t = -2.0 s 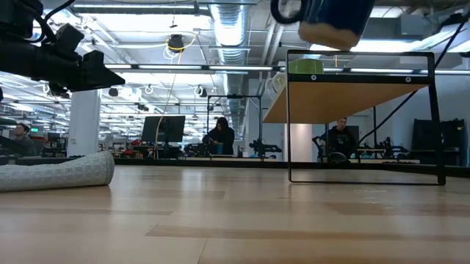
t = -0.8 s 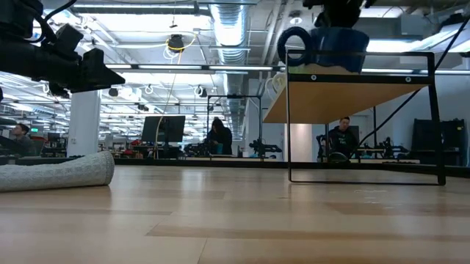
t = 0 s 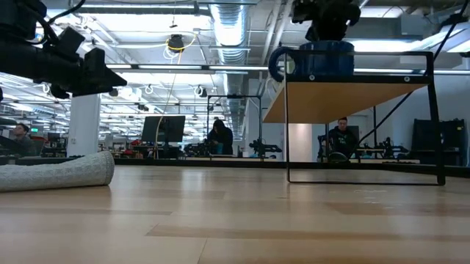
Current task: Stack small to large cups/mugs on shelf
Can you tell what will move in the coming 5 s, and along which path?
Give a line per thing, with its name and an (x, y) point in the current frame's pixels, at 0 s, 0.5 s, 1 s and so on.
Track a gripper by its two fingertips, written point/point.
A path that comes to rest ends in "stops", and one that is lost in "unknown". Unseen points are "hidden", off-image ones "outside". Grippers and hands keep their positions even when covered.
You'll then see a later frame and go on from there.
robot's right gripper: (321, 73)/(320, 73) (322, 75)/(320, 75) (321, 74)/(319, 74) (320, 73)/(319, 73) (318, 73)/(317, 73) (319, 73)/(317, 73) (319, 72)/(317, 72) (320, 53)/(314, 54) outside outside (363, 23)/(370, 23)

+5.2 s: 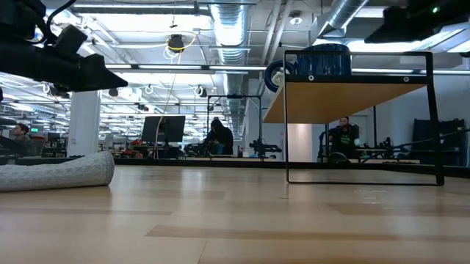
robot's left gripper: (114, 86)/(126, 85) (105, 87)/(120, 88) (104, 87)/(119, 88) (106, 87)/(120, 88) (106, 87)/(120, 88) (108, 87)/(122, 88) (119, 84)/(128, 85) stops
robot's right gripper: (365, 41)/(373, 40) (382, 55)/(394, 54) (380, 60)/(391, 59) (373, 71)/(384, 71) (371, 77)/(383, 77) stops

